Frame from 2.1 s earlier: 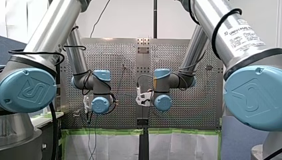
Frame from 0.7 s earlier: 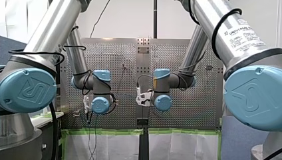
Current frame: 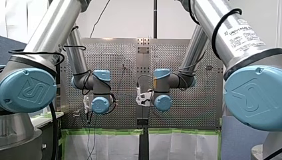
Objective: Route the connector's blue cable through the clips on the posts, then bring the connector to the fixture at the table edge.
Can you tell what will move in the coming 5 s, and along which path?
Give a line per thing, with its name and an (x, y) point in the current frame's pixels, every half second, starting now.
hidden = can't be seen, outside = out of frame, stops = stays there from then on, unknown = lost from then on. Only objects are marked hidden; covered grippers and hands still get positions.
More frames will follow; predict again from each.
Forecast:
thin blue cable with connector: (101, 118) (101, 118) (101, 118) (101, 118) (101, 118) (101, 118) (102, 118) (103, 117) (103, 115) (103, 113) (103, 109)
robot's left gripper: (111, 98) (111, 98) (111, 98) (111, 98) (111, 98) (111, 98) (111, 98) (112, 95) (112, 97) (110, 85) (110, 78)
robot's right gripper: (151, 94) (151, 94) (151, 94) (151, 94) (151, 94) (151, 100) (151, 107) (154, 102) (155, 101) (154, 86) (155, 71)

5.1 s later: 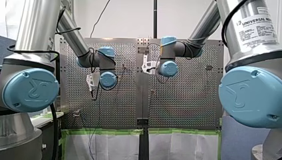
robot's left gripper: (110, 76) (110, 70) (109, 70) (110, 68) (111, 65) (111, 68) (110, 69) (110, 68) (112, 69) (111, 67) (111, 70)
robot's right gripper: (156, 68) (157, 65) (157, 67) (159, 66) (158, 69) (157, 67) (157, 66) (159, 66) stops

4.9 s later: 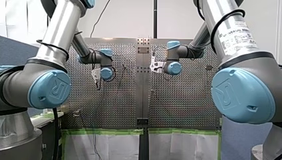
robot's left gripper: (111, 70) (110, 69) (110, 69) (110, 69) (110, 70) (111, 71) (109, 75) (113, 72) (116, 69) (115, 69) (113, 62)
robot's right gripper: (160, 67) (158, 64) (154, 67) (156, 66) (156, 66) (156, 67) (156, 67) (156, 67) (156, 68) (156, 68) (158, 70)

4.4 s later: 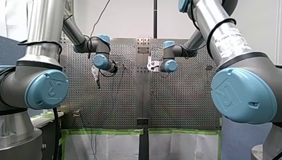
robot's left gripper: (115, 69) (113, 64) (118, 56) (128, 55) (137, 57) (141, 68) (136, 68) (135, 71) (134, 69) stops
robot's right gripper: (156, 68) (158, 70) (160, 71) stops

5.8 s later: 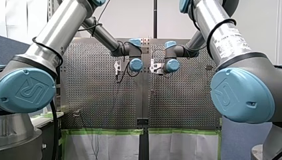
thin blue cable with connector: (111, 107) (111, 107) (111, 107) (111, 107) (111, 107) (111, 108) (111, 109) (112, 110) (113, 112) (113, 113) (114, 114)
robot's left gripper: (131, 67) (131, 68) (132, 66) (131, 67) (132, 69) (134, 74) (134, 80) (136, 87) (137, 87) (139, 91) (139, 93)
robot's right gripper: (160, 71) (159, 71) (159, 71) (159, 72) (162, 74) (163, 74) (165, 76) (167, 83) (171, 85) (175, 91) (176, 90)

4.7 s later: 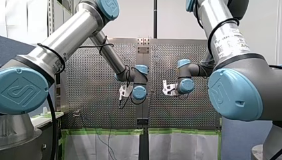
robot's left gripper: (139, 93) (140, 93) (143, 93) (144, 95) (144, 93) (144, 95) (143, 91) (142, 91) (143, 88) (143, 89) (143, 91)
robot's right gripper: (175, 92) (176, 90) (175, 90) (177, 90) (180, 91) (180, 90) (181, 90) (182, 88) (184, 87) (180, 91) (180, 91)

